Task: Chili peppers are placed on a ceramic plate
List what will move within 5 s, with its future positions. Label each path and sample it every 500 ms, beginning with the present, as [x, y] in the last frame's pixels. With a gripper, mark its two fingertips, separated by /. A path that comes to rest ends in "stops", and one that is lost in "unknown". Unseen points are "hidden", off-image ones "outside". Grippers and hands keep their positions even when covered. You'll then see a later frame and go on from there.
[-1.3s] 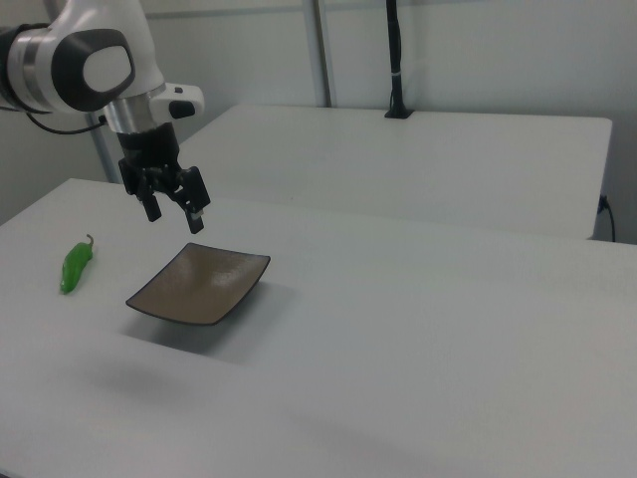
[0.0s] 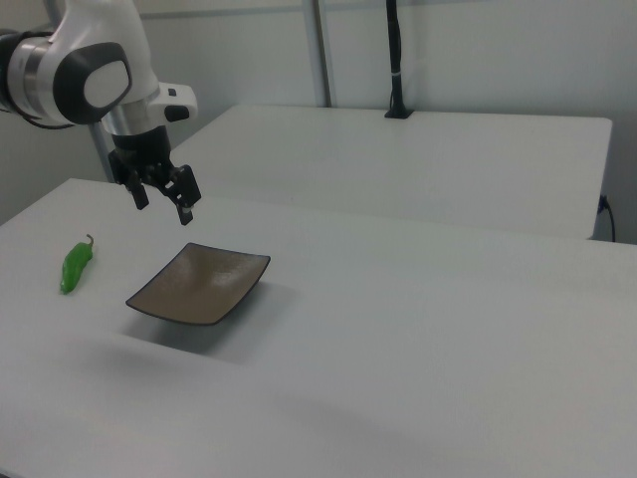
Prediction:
green chili pepper: [76, 265] [76, 265] [76, 265] [75, 265] [75, 266] [76, 259] [79, 241] [96, 221] [136, 217] [175, 259] [194, 289]
black two-finger gripper: [142, 208]/[187, 223] [110, 206]/[155, 218] [79, 203]/[123, 214] [61, 215]/[101, 223] [63, 245]/[92, 250] [65, 255]/[88, 259] [69, 238]/[91, 244] [86, 221]/[109, 225] [125, 218]/[149, 221] [149, 234]/[179, 233] [152, 235]/[191, 232]

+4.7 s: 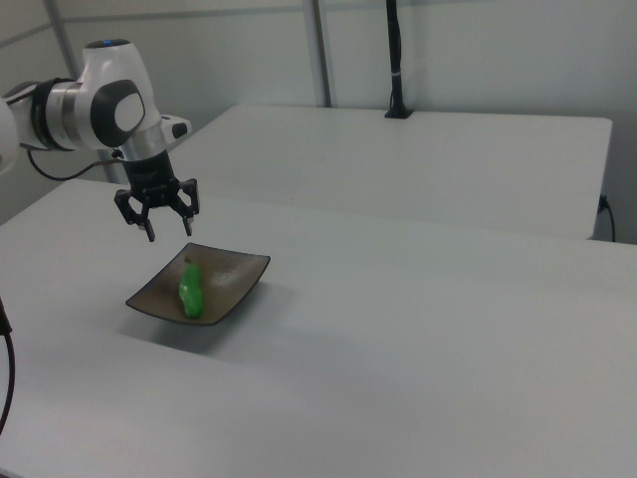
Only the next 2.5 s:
green chili pepper: [191, 289] [197, 288] [203, 288] stops
black two-finger gripper: [152, 241]/[189, 235] [151, 230]/[192, 229] [151, 219]/[196, 224] [151, 217]/[198, 225] [153, 222]/[200, 233] [154, 225]/[201, 237]

